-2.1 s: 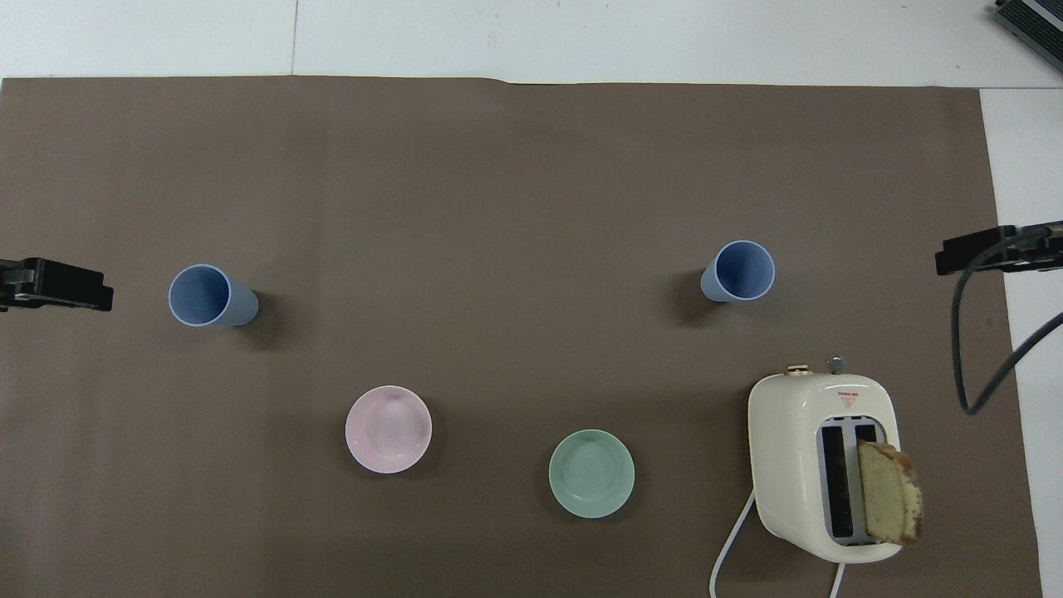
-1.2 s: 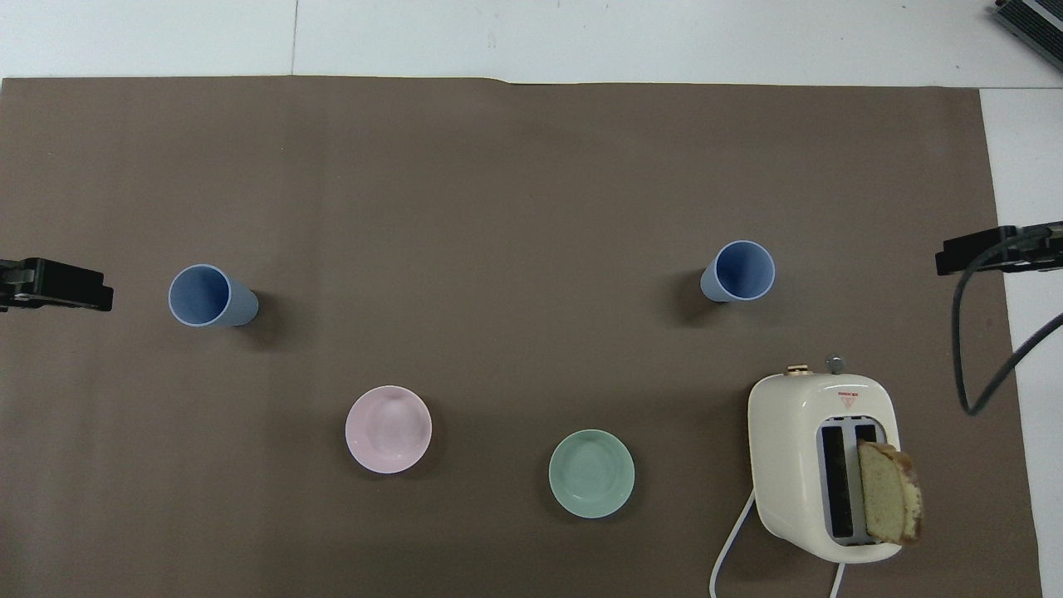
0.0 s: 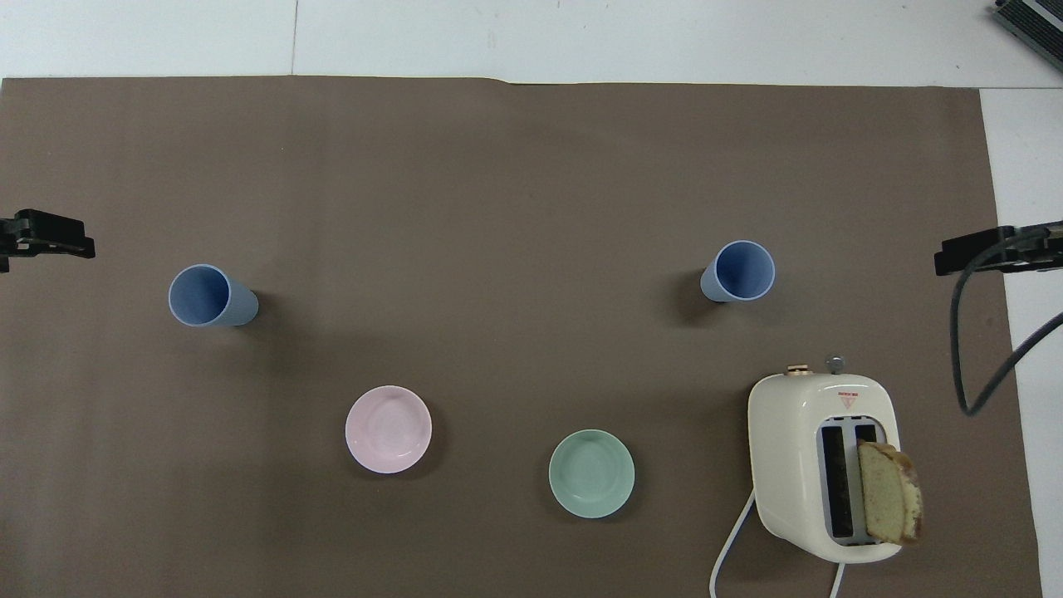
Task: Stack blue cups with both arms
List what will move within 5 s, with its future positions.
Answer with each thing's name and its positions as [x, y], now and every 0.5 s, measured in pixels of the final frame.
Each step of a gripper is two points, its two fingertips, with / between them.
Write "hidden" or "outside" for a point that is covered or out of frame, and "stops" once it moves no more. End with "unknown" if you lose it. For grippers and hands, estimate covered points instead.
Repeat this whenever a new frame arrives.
blue cup: [211, 296] [211, 296] [211, 296] [210, 287] [242, 257] [355, 253] [457, 269] [485, 277] [495, 289] stops
robot's left gripper: [81, 246]/[2, 261] [163, 274]/[97, 294] [205, 293]/[145, 311] [195, 298]/[172, 305] [174, 254]/[172, 255] [326, 260]/[323, 261] [431, 276]/[429, 277] [461, 281]/[459, 282] [473, 285]/[456, 293] [446, 246]/[388, 274] [311, 239]/[240, 253]
robot's right gripper: [1038, 259]/[943, 263] [1038, 259]/[943, 263] [1038, 259]/[943, 264] [1038, 259]/[943, 264] [1038, 260]/[943, 264] [1038, 260]/[943, 264] [1038, 260]/[943, 264] [1038, 260]/[943, 264] [1038, 260]/[943, 264] [1037, 260]/[943, 264] [1012, 249]/[922, 254]

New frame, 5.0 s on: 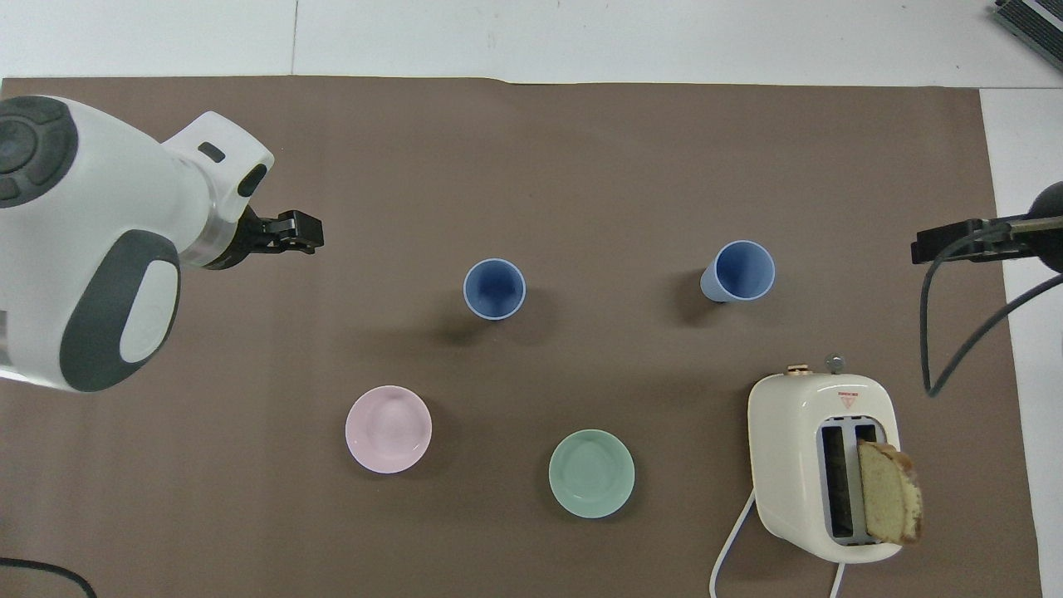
blue cup: [739, 272] [739, 272] [739, 272] [739, 272] [739, 272] [736, 269] [726, 258] [707, 244] [669, 226] [597, 224] [528, 238]
robot's left gripper: [306, 240]/[234, 253] [235, 259]/[157, 260] [166, 279]/[82, 272] [79, 296]/outside [84, 300]/outside [70, 296]/outside [70, 305]/outside stops
robot's right gripper: [1009, 248]/[919, 253] [928, 240]/[850, 245] [873, 237]/[803, 244] [828, 241]/[764, 250] [800, 247]/[740, 257] [782, 253]/[745, 259] [753, 253]/[750, 254] [738, 241]/[735, 241] [703, 223]/[699, 223] [624, 228]/[620, 227] [567, 237]/[563, 237]

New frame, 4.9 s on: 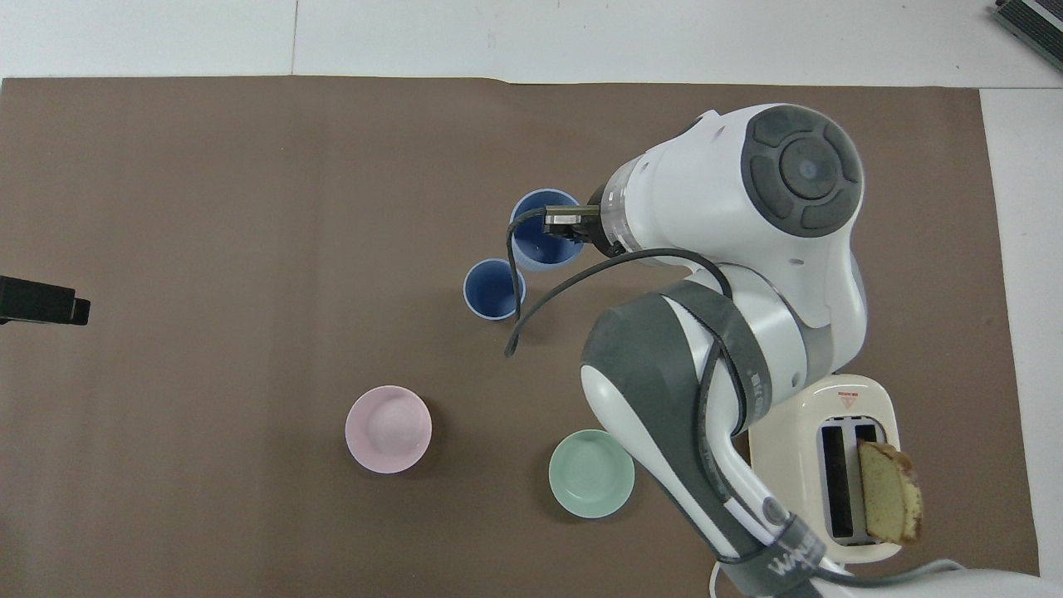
blue cup: [546, 229] [482, 259] [490, 262] [493, 273] [494, 277] [497, 281] stops
robot's right gripper: [581, 233]/[577, 232] [514, 262]/[510, 262] [524, 262]/[520, 262] [527, 274]/[524, 274] [530, 280]/[526, 280] [531, 281]/[519, 280] [553, 279]/[503, 277] [594, 257]/[527, 252] [700, 226]/[626, 219] [820, 207]/[739, 203] [937, 225]/[847, 228]

